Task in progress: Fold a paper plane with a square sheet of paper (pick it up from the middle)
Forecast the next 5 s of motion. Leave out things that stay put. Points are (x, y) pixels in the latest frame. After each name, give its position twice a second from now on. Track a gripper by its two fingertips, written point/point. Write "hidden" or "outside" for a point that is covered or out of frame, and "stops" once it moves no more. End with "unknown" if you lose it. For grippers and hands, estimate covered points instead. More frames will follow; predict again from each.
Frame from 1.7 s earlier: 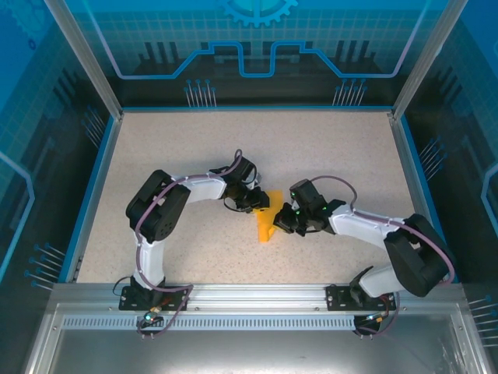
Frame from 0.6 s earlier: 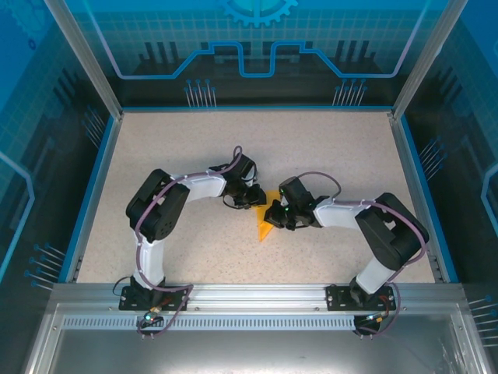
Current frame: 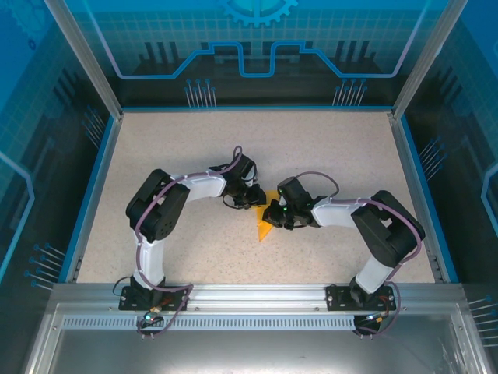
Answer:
robot's left gripper: (260, 206)/(264, 205) (260, 206)/(264, 205) (260, 206)/(263, 205) (260, 206)/(263, 205) (260, 206)/(263, 205) (260, 206)/(263, 205) (257, 205)/(261, 203) (235, 195)/(239, 193) (243, 210)/(246, 208) (253, 215)/(254, 215) (260, 219)/(260, 219)

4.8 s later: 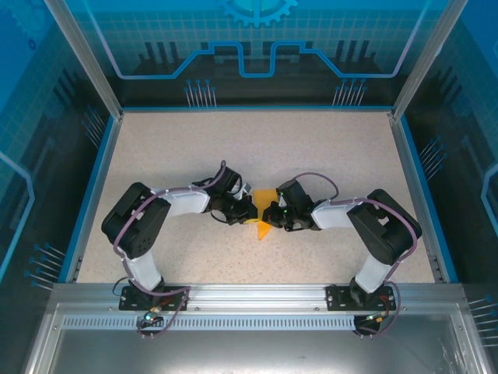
robot's right gripper: (264, 219)/(264, 219) (264, 219)/(264, 219) (264, 219)/(264, 219) (267, 218)/(267, 218) (269, 221)/(269, 221) (274, 216)/(274, 216) (284, 208)/(284, 208) (270, 212)/(270, 212) (285, 205)/(285, 205) (262, 227)/(262, 227) (258, 230)/(258, 230)

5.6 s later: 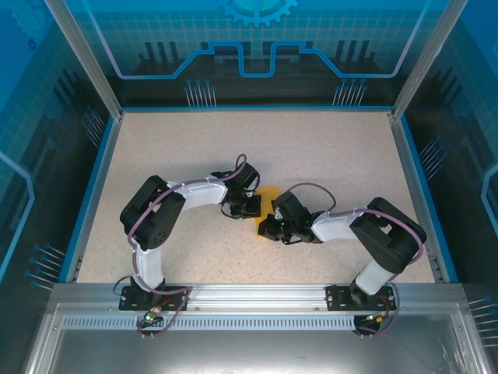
robot's left gripper: (255, 217)/(255, 217) (255, 217)/(255, 217) (255, 217)/(255, 217) (255, 217)/(255, 217) (255, 217)/(255, 217) (255, 216)/(255, 216) (258, 227)/(258, 227) (260, 234)/(260, 234) stops
robot's right gripper: (259, 232)/(259, 232) (256, 236)/(256, 236) (258, 226)/(258, 226) (263, 226)/(263, 226) (266, 221)/(266, 221) (268, 219)/(268, 219) (268, 219)/(268, 219) (267, 219)/(267, 219) (263, 224)/(263, 224) (272, 217)/(272, 217) (286, 201)/(286, 201)

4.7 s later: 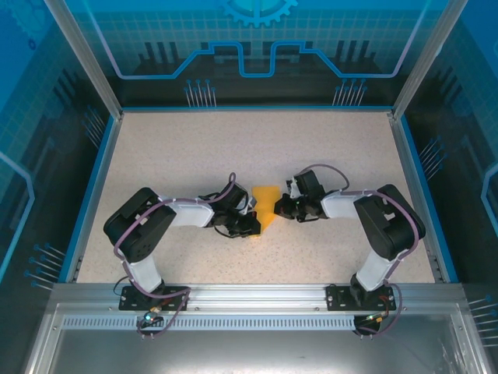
orange folded paper: (265, 206) (265, 206) (265, 206) (265, 206) (265, 205) (265, 205) (265, 203) (281, 192) (278, 206) (275, 207) (274, 208)
robot's left gripper: (259, 235)/(259, 235) (258, 228)/(262, 227) (254, 217)/(255, 217) (253, 216)/(254, 216) (254, 214)/(255, 214) (254, 214)/(255, 214) (250, 213)/(254, 212) (234, 199)/(253, 197) (238, 204)/(259, 211) (254, 208)/(267, 224) (261, 210)/(269, 222)
robot's right gripper: (275, 211)/(275, 211) (285, 200)/(290, 203) (279, 211)/(286, 215) (273, 210)/(278, 214) (276, 205)/(283, 210) (271, 209)/(277, 214) (272, 210)/(272, 210) (282, 194)/(282, 194) (276, 201)/(276, 201) (275, 207)/(275, 207) (274, 210)/(275, 210)

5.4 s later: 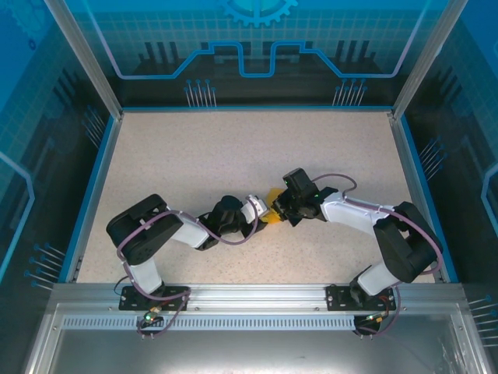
robot's right gripper: (274, 210)/(275, 212) (274, 212)/(275, 213) (274, 206)/(280, 214) (282, 201)/(294, 210) (278, 206)/(287, 213) (277, 209)/(283, 215) (277, 210)/(283, 216) (276, 209)/(283, 217) (275, 209)/(282, 217) (272, 210)/(282, 218) (268, 208)/(280, 216)

